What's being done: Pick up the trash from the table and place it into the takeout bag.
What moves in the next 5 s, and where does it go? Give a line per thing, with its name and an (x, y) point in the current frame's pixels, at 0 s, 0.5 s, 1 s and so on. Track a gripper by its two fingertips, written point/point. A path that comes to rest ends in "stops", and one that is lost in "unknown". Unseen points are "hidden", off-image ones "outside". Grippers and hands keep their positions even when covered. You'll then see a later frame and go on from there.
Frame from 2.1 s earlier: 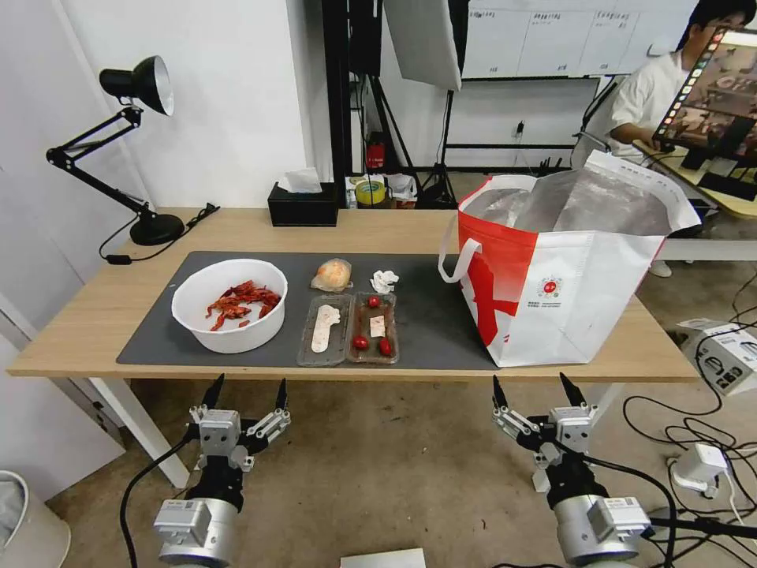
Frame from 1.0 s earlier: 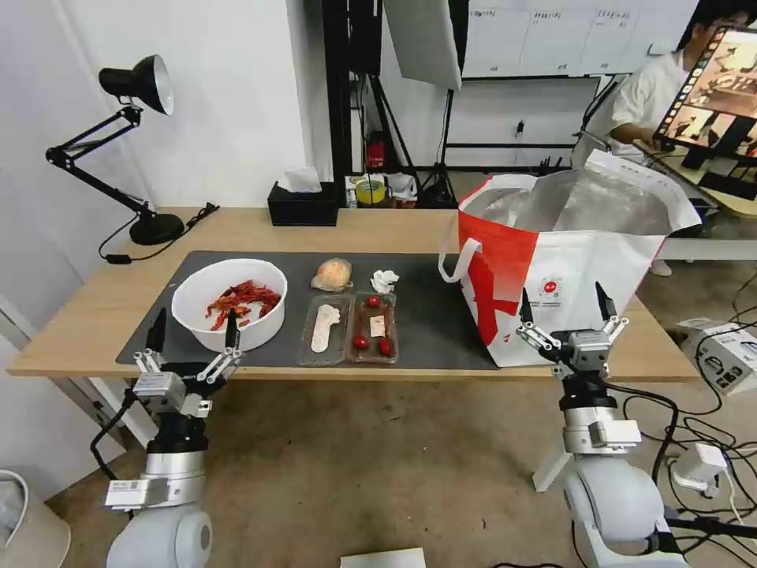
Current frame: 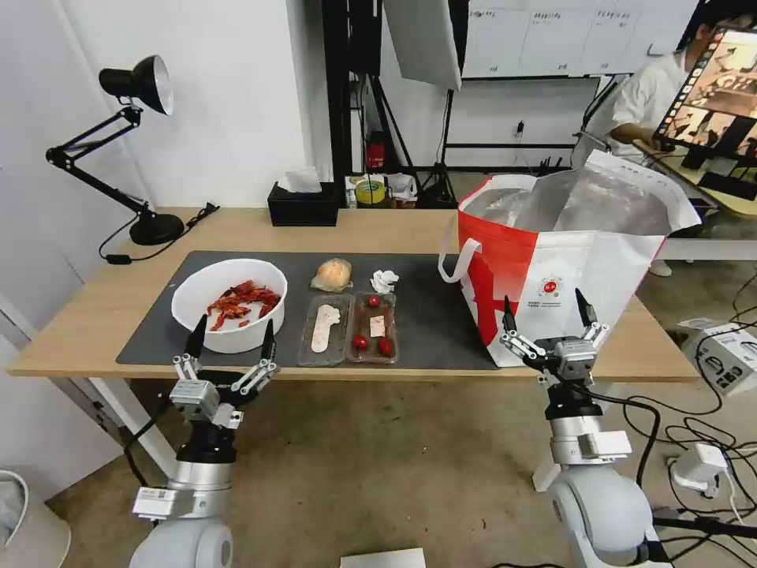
robot's left gripper: (205, 319)/(272, 323) (226, 322)/(285, 315) (272, 341)/(315, 317) (305, 364)/(332, 328) (330, 375)/(352, 337) (328, 376)/(350, 338) (322, 371)/(343, 334) (323, 372)/(344, 335) (322, 366)/(344, 330) (324, 356)/(345, 319) (323, 347)/(343, 310)
robot's right gripper: (575, 292)/(507, 300) (574, 293)/(506, 302) (572, 296)/(505, 304) (566, 302)/(501, 310) (565, 306)/(501, 314) (564, 309)/(501, 317) (562, 311)/(500, 318) stops

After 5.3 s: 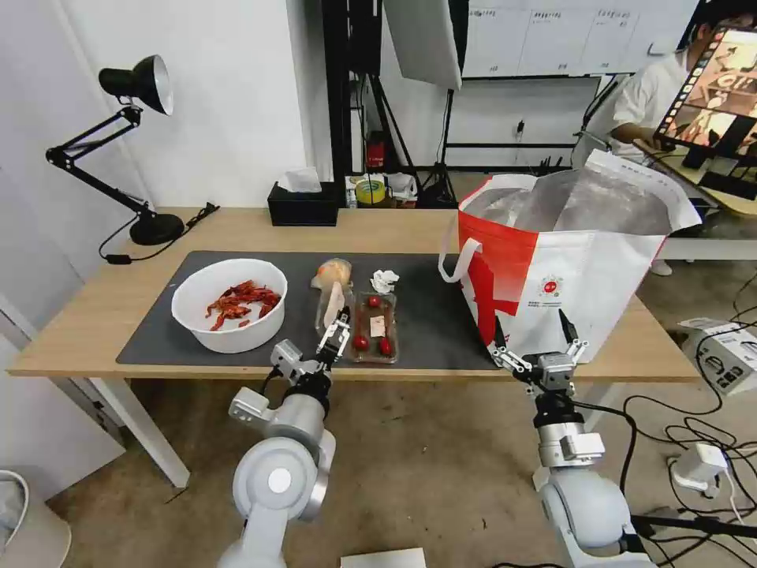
clear plastic clamshell box with tomatoes: (357, 319) (367, 319) (372, 320) stops
robot's left gripper: (330, 343)/(348, 307) (339, 342)/(358, 307) (346, 347)/(367, 314) (347, 327)/(370, 311) (359, 316)/(365, 315) (367, 320)/(368, 320) (370, 325)/(370, 325) (378, 332)/(378, 333) (373, 340)/(373, 340) stops
robot's right gripper: (559, 313)/(498, 320) (559, 312)/(498, 319) (560, 312)/(499, 319) (556, 312)/(495, 320) (548, 313)/(488, 321) (541, 315)/(482, 324) (536, 315)/(478, 325) (534, 315)/(477, 326) (511, 315)/(455, 329) (501, 311)/(446, 329) (492, 305)/(439, 328)

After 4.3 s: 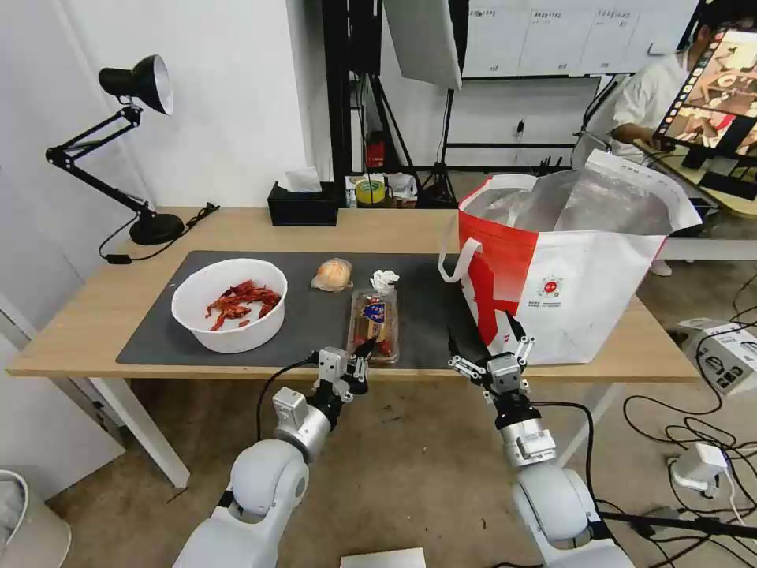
robot's right gripper: (505, 313)/(450, 329) (494, 308)/(440, 329) (474, 312)/(423, 331) (453, 318)/(409, 319) (435, 315)/(397, 309) (419, 319)/(382, 312) (407, 321)/(372, 311) (400, 318)/(367, 308) (385, 316)/(369, 311) (378, 319)/(378, 318) (381, 319)/(381, 319)

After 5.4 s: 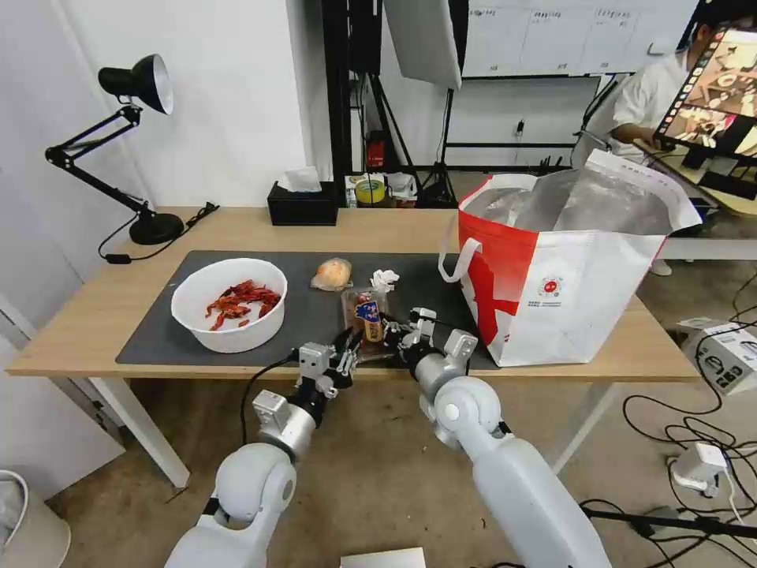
clear plastic clamshell box with tomatoes: (367, 323) (364, 322) (370, 319) (365, 304) (363, 267) (380, 213) (435, 172) (523, 123) (582, 142) (571, 186) (563, 204)
robot's left gripper: (348, 327)/(362, 331) (308, 318)/(349, 325) (268, 313)/(318, 315) (256, 307)/(309, 308) (256, 307)/(309, 308) (251, 309)/(305, 309) (253, 310)/(307, 310) stops
robot's right gripper: (381, 315)/(381, 315) (377, 313)/(377, 313) (382, 306)/(381, 306) (377, 292)/(377, 292) (372, 248)/(372, 248) (393, 202)/(393, 202) (455, 158)/(455, 158) (560, 116)/(560, 116) (613, 138)/(613, 138) (600, 174)/(600, 174) (594, 192)/(594, 192)

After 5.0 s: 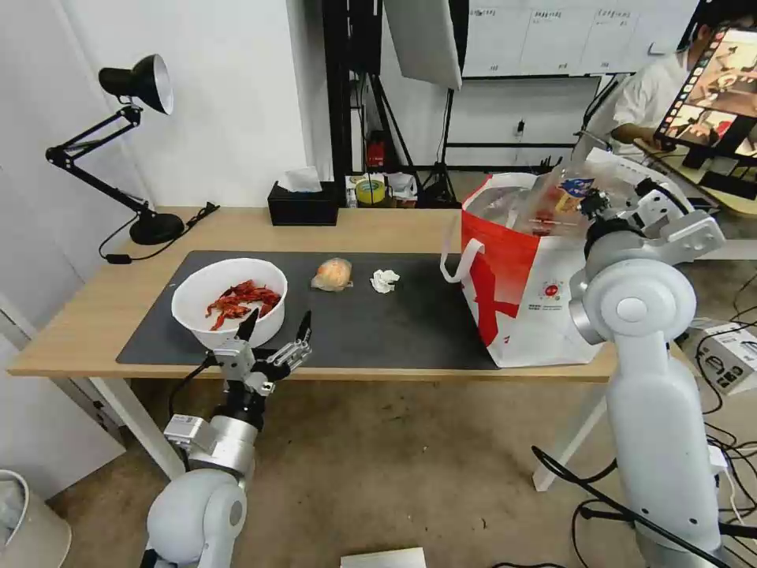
robot's left gripper: (256, 313)/(310, 314) (255, 313)/(310, 314) (254, 311)/(309, 312) (248, 307)/(303, 307) (241, 306)/(296, 305) (233, 311)/(289, 308) (218, 331)/(273, 327) (218, 340)/(273, 336) (216, 340)/(271, 336) (224, 341)/(278, 337) (231, 341)/(285, 338)
robot's right gripper: (594, 192)/(594, 192) (603, 196)/(591, 178) (614, 191)/(585, 148) (599, 158)/(549, 131) (565, 211)/(505, 208) (545, 264)/(487, 264) (528, 313)/(474, 314) (520, 326)/(467, 328) (502, 326)/(449, 330) (470, 322)/(420, 328) (461, 307)/(412, 309)

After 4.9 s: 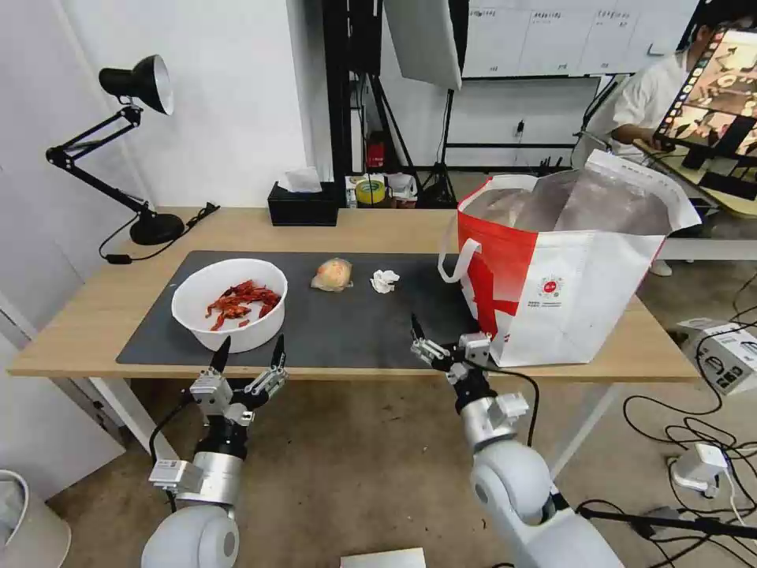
crumpled white tissue: (384, 282) (384, 282) (384, 282) (384, 282) (384, 282) (384, 282) (384, 282) (384, 282) (386, 278) (390, 271) (388, 264)
robot's right gripper: (463, 311)/(413, 315) (451, 295)/(405, 296) (433, 288)/(389, 289) (422, 283)/(379, 283) (414, 274)/(373, 273) (416, 272)/(376, 271) (408, 274)/(370, 273) (407, 277)/(369, 276) (398, 276)/(371, 275) (388, 277)/(382, 277) (387, 274)/(387, 274)

